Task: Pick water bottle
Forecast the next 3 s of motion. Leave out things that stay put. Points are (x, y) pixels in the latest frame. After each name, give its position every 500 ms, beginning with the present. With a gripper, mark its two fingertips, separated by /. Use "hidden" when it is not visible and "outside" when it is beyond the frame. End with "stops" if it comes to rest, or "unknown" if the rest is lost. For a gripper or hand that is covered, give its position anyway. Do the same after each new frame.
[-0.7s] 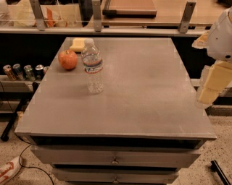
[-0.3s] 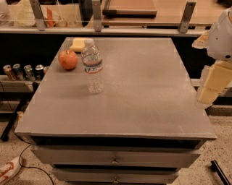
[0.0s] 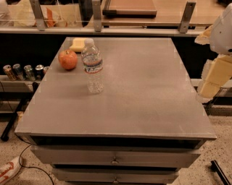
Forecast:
robot gripper with yellow fingers: (202, 100)/(201, 86) (196, 86)/(196, 74) (189, 77)/(190, 67) (181, 69)/(182, 61) (170, 62)/(172, 56) (160, 57)/(163, 51) (154, 53)/(156, 49)

